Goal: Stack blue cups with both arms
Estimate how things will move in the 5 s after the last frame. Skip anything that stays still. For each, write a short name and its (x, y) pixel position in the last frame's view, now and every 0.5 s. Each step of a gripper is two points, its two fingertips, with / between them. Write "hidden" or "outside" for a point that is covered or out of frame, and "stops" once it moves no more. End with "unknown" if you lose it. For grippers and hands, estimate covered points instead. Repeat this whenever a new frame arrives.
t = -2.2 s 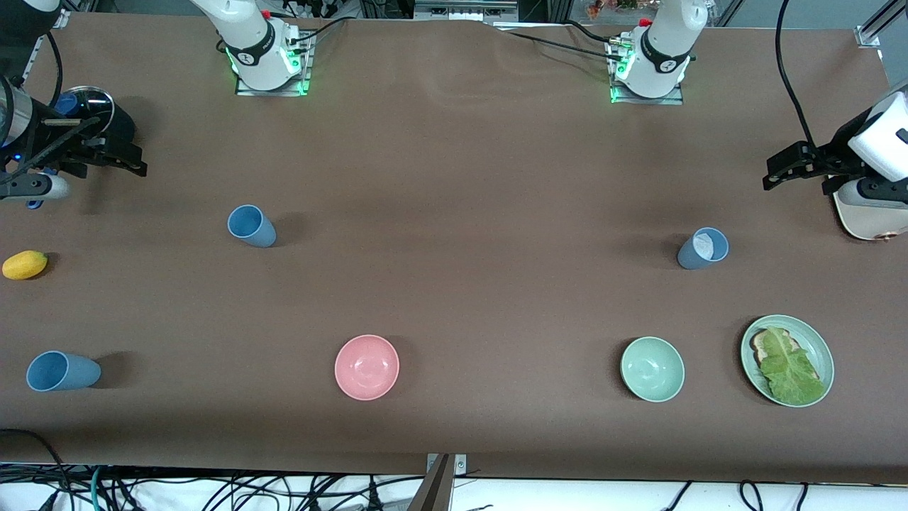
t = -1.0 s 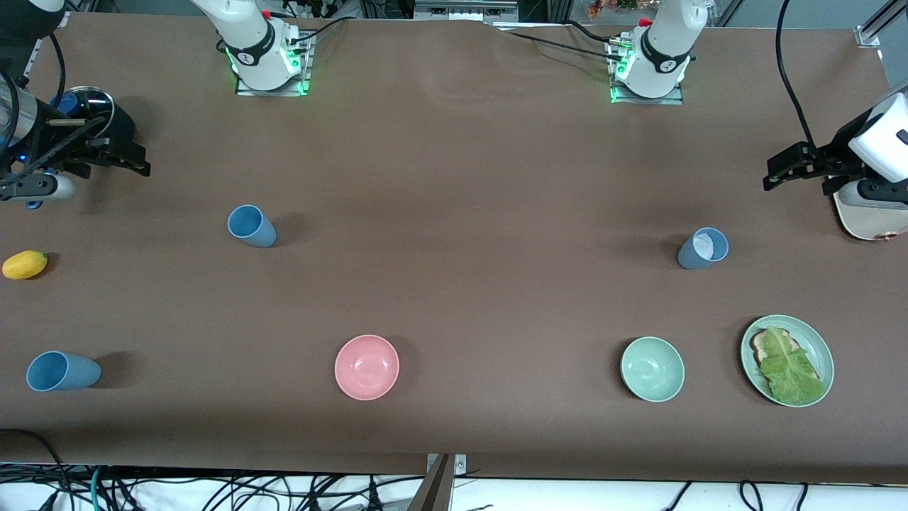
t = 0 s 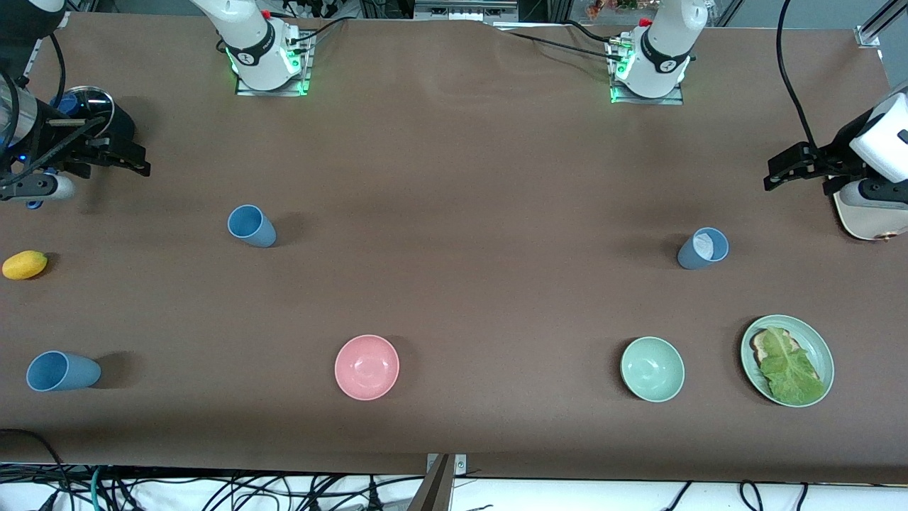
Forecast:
robot's left gripper: (768, 184)/(823, 189) (768, 185)/(823, 189) (767, 185)/(822, 189) (767, 185)/(822, 190) (771, 186)/(826, 189) (772, 186)/(827, 189) (772, 186)/(827, 190) (771, 190)/(825, 193) (770, 234)/(815, 231) (743, 244)/(784, 243) (725, 241)/(763, 241)
robot's right gripper: (91, 173)/(146, 171) (91, 173)/(146, 171) (91, 173)/(146, 171) (91, 173)/(146, 171) (91, 173)/(146, 172) (93, 175)/(147, 174) (116, 200)/(165, 199) (163, 224)/(206, 223) (193, 215)/(232, 214) (205, 219)/(241, 218) (223, 222)/(236, 221)

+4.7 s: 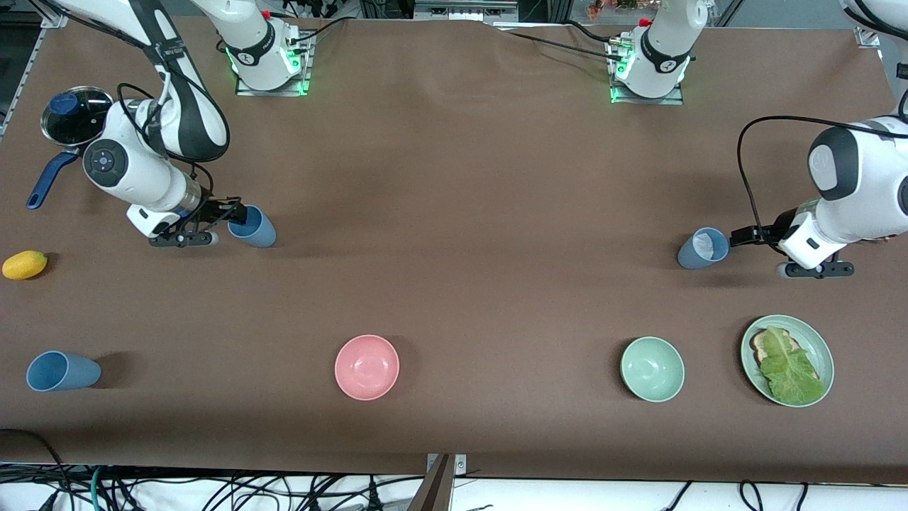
blue cup: (251, 226) (249, 223) (249, 223) (250, 223) (250, 223) (249, 224) (249, 225) (246, 225) (247, 231) (320, 236) (398, 239)
blue cup with pale interior: (702, 248) (702, 248) (703, 246) (695, 249) (644, 246) (577, 241) (528, 245) (493, 250) stops
robot's left gripper: (733, 242)/(773, 241) (721, 241)/(758, 241) (718, 238)/(736, 239) (722, 245)/(722, 245) (667, 245)/(668, 245) (564, 219)/(565, 219) (506, 224)/(506, 223) (504, 242)/(513, 239) (555, 256)/(593, 246) (699, 263)/(740, 256) (755, 240)/(801, 236)
robot's right gripper: (214, 221)/(241, 220) (229, 222)/(231, 222) (230, 223)/(233, 222) (231, 222)/(233, 222) (231, 222)/(233, 222) (230, 224)/(232, 224) (229, 224)/(232, 224) (227, 224)/(229, 224) (216, 229)/(219, 229) (296, 237)/(298, 237) (400, 216)/(402, 217)

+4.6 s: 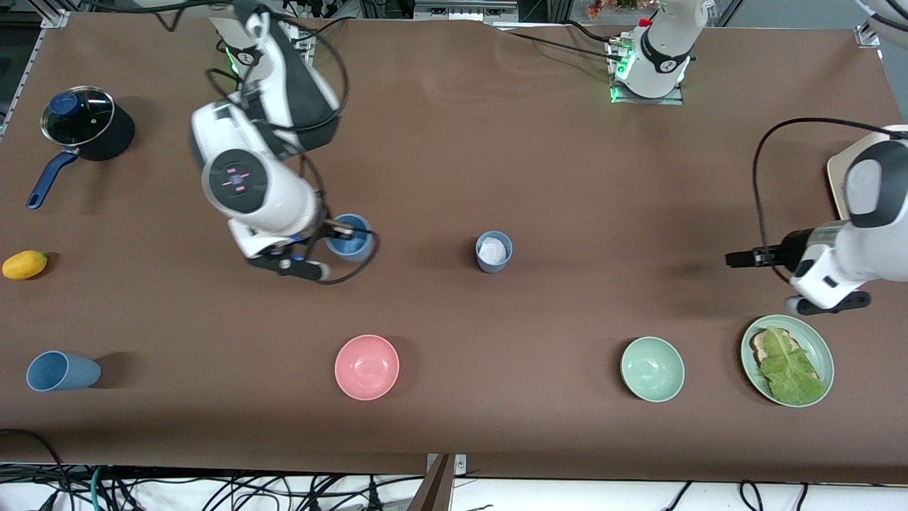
blue cup: (349, 237) (417, 239) (485, 241) (493, 240) (494, 236) (492, 233) (493, 235) (493, 240) stops
robot's left gripper: (729, 258)/(771, 252) (759, 235)/(806, 231) (794, 209)/(848, 205) (779, 188)/(835, 189) (769, 191)/(824, 193) (763, 192)/(818, 196) (766, 192)/(822, 195) (767, 192)/(823, 195) (770, 192)/(826, 194) stops
robot's right gripper: (332, 232)/(335, 233) (422, 216)/(425, 218) (476, 231)/(478, 232) (480, 231)/(482, 232) (481, 226)/(483, 227) (478, 222)/(480, 223) (477, 222)/(479, 224) (475, 220)/(482, 226) (451, 226)/(470, 240) (346, 238)/(380, 252) (226, 227)/(275, 232)

